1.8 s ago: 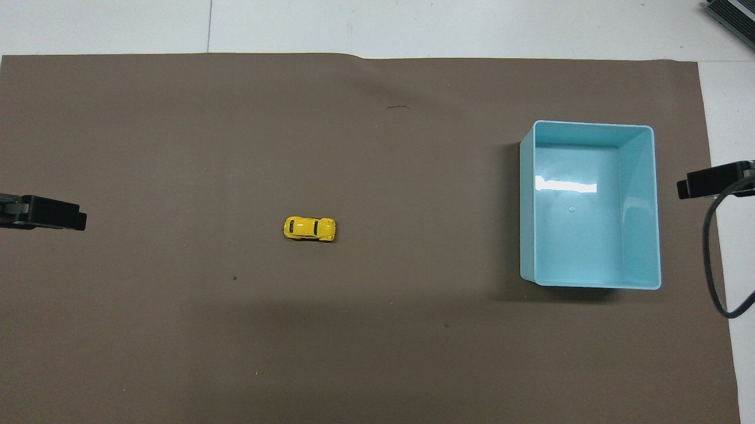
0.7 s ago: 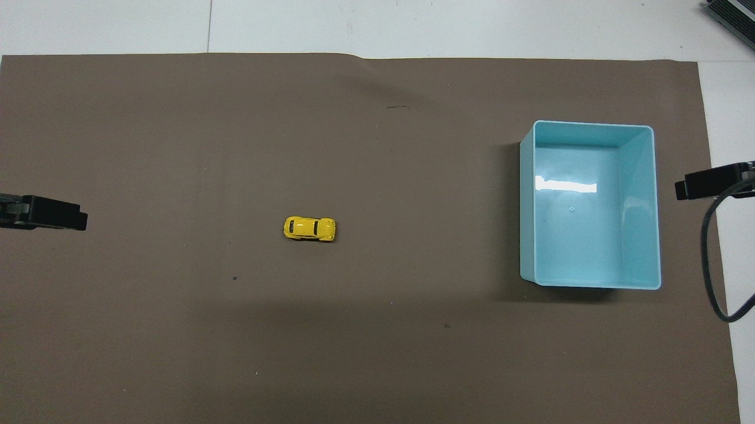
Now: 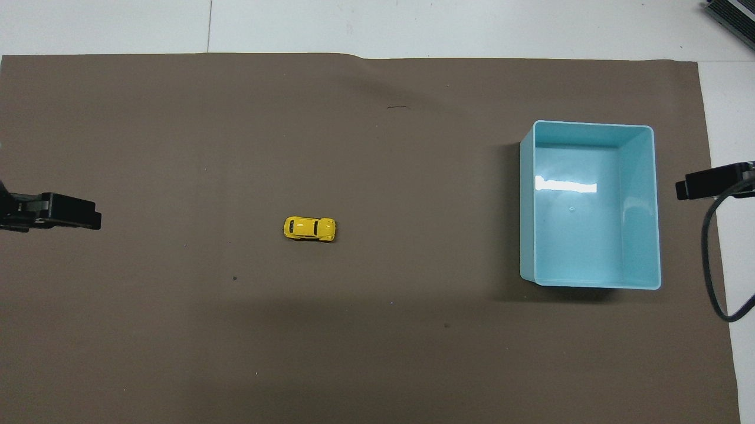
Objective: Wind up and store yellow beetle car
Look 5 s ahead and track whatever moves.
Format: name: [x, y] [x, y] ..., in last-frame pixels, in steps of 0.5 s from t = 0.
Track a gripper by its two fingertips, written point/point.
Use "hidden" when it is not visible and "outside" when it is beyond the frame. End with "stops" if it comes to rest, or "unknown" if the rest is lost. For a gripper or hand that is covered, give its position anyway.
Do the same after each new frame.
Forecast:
yellow toy beetle car: [310, 228] [310, 228] [310, 228] [310, 228] [310, 228] [310, 228] [310, 228] [310, 228] [309, 230] [304, 229] [285, 225]
robot's left gripper: [94, 220]/[26, 224] [146, 214]/[83, 231] [179, 205]/[129, 243] [216, 201]/[181, 248] [255, 193]/[242, 243] [295, 195]/[293, 240] [306, 205]/[308, 247] [312, 212]/[315, 252] [314, 223]/[315, 242] [311, 221]/[312, 241] [288, 215]/[289, 234]

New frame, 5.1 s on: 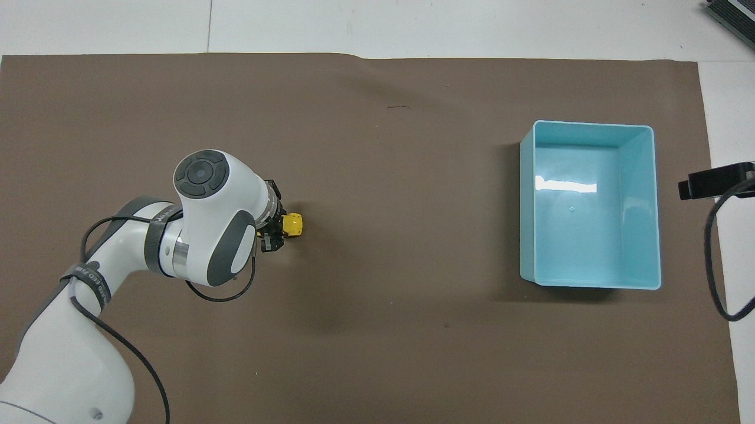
yellow toy beetle car: [277, 224] [261, 223] [271, 224] [367, 224] [492, 221] stops
robot's left gripper: [281, 214]/[282, 233] [263, 213]/[265, 231] [253, 198]/[256, 232] [228, 182]/[233, 225] [219, 166]/[225, 212] [188, 146]/[183, 197] [187, 145]/[166, 194] [160, 167]/[119, 206] [129, 212]/[71, 225] [85, 226]/[16, 229] [71, 234]/outside
robot's right gripper: outside/[686, 190] outside/[686, 190] outside/[686, 190] outside/[686, 190] outside/[686, 190] outside/[685, 190] [740, 184]/[674, 205] [701, 184]/[656, 233] [662, 182]/[643, 243] [609, 178]/[601, 234] [578, 169]/[574, 224]

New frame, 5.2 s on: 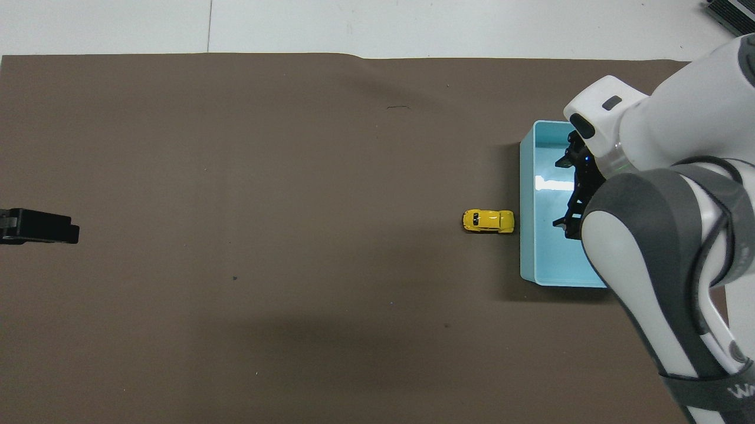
yellow toy beetle car: [488, 220] [488, 220] [488, 220] [488, 220] [488, 220] [488, 220] [488, 220] [488, 219] [487, 212] [486, 203] [503, 196]
robot's right gripper: [563, 167]/[561, 222] [545, 176]/[545, 227] [524, 182]/[526, 229] [505, 180]/[506, 224] [489, 186]/[490, 227] [483, 196]/[485, 236] [484, 200]/[487, 240] [487, 206]/[489, 231] [485, 201]/[487, 220] [481, 189]/[483, 209] [505, 181]/[505, 202]

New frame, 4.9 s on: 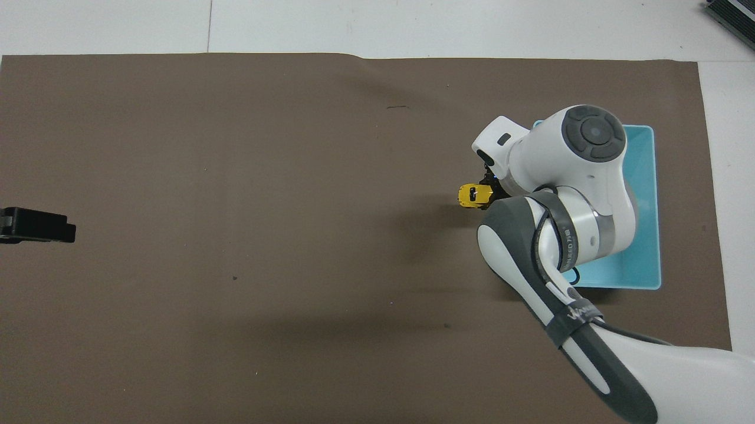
yellow toy beetle car: [487, 197] [541, 194] [582, 206] [593, 224] [592, 225] [586, 225] [580, 228] stops
robot's right gripper: [486, 184]/[488, 205] [542, 184]/[542, 206] [580, 195]/[582, 217] [592, 212]/[594, 233] [590, 214]/[592, 235] [584, 213]/[587, 233] [579, 216]/[582, 236] [581, 204]/[586, 245] [584, 192]/[589, 234] [605, 156]/[609, 203] [610, 143]/[607, 192]

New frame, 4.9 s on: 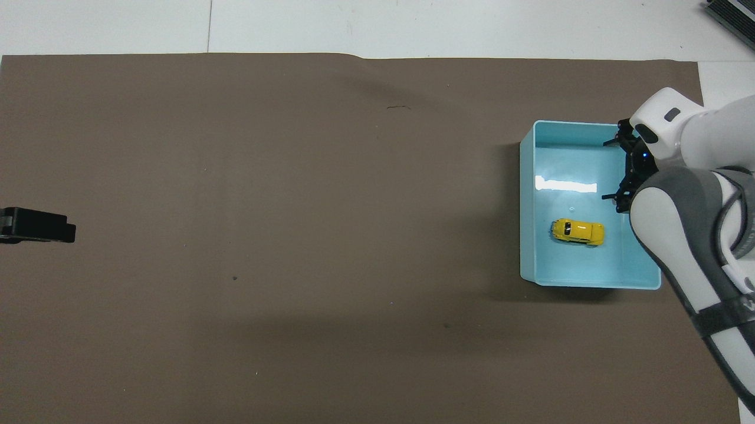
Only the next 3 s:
robot's right gripper: [609, 146]/[608, 194] [621, 145]/[609, 195] [665, 147]/[637, 196] [681, 157]/[640, 197] [707, 168]/[653, 193] [710, 183]/[651, 198] [732, 194]/[669, 199]

